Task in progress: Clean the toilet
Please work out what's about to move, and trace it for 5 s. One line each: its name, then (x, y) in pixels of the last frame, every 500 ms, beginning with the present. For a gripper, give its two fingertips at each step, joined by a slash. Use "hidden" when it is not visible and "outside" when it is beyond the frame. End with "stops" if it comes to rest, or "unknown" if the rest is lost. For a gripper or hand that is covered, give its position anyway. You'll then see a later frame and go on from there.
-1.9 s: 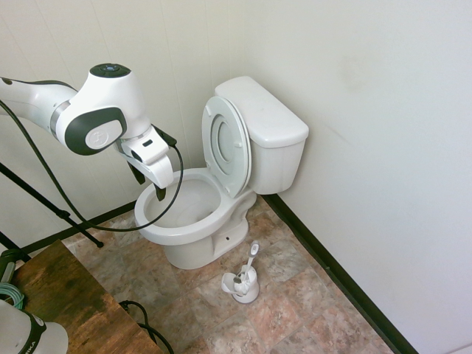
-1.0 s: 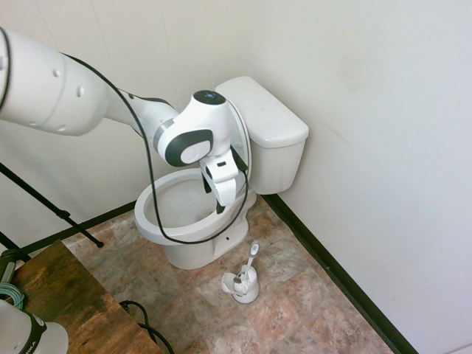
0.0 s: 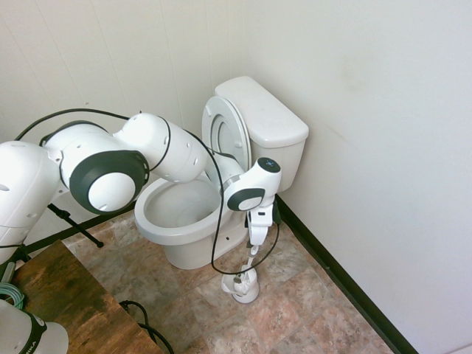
white toilet brush: (246, 270) (246, 270) (246, 270) (246, 270) (246, 271) (246, 271) (243, 275) (240, 273) (229, 249) (202, 204) (188, 183)
robot gripper: (251, 249)/(249, 233) (251, 256)/(250, 239) (257, 257)/(255, 240) (256, 259)/(255, 243) (255, 259)/(253, 249) (253, 260)/(252, 254) (245, 268)/(244, 262) (238, 264)/(237, 259) (224, 232)/(223, 227) (193, 177)/(191, 172) (176, 154)/(173, 150)

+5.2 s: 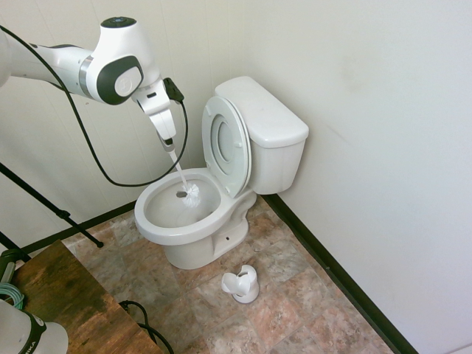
white toilet brush: (182, 175) (180, 170) (188, 176) (198, 183) (199, 188) (198, 190) (193, 196) (185, 203) (178, 210) (187, 206) (198, 201)
robot gripper: (170, 145)/(167, 141) (168, 140)/(165, 136) (179, 149)/(177, 145) (191, 156)/(188, 152) (190, 160)/(188, 157) (186, 163)/(184, 159) (177, 172)/(175, 168) (164, 186)/(162, 182) (151, 200)/(149, 195) (168, 194)/(166, 189) (190, 184)/(187, 180)

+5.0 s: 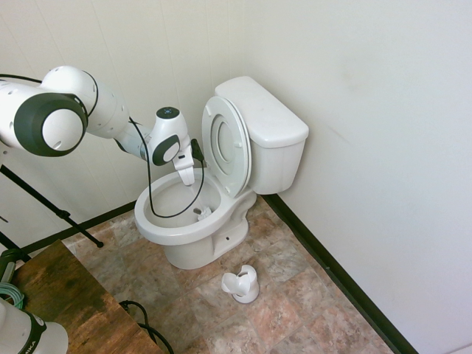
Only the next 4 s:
white toilet brush: (198, 201) (190, 190) (188, 182) (198, 202) (207, 222) (218, 240) (230, 256) (241, 267) (244, 269)
robot gripper: (190, 184)/(187, 180) (179, 169)/(177, 164) (174, 157)/(172, 153) (185, 177)/(185, 173) (196, 197)/(198, 192) (210, 217)/(212, 212) (228, 235)/(228, 230) (241, 251)/(240, 242) (246, 257)/(243, 240)

